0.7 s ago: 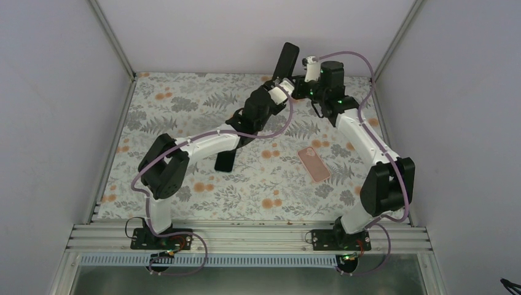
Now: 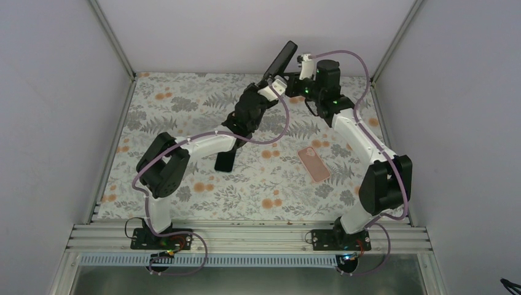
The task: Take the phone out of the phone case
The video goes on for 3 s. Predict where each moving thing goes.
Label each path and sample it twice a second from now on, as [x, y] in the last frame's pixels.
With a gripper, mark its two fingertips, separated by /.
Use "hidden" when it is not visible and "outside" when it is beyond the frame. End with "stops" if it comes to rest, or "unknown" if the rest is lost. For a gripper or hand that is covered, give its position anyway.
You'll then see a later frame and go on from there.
black phone: [279, 63] [280, 68] [256, 85] [226, 115] [196, 144] [202, 148] [202, 150]
black phone case: [279, 63] [281, 69] [281, 92] [276, 129] [270, 165] [273, 170] [273, 170]
robot's left gripper: [267, 72]/[269, 74] [269, 76]/[271, 77] [231, 78]/[233, 79] [194, 119]/[195, 121] [186, 149]/[187, 151] [204, 167]/[206, 192] [201, 103]/[216, 128]
robot's right gripper: [278, 77]/[279, 77] [283, 79]/[284, 79] [317, 97]/[318, 97] [293, 144]/[294, 144] [281, 167]/[282, 167] [282, 170]/[295, 160] [285, 133]/[302, 116]

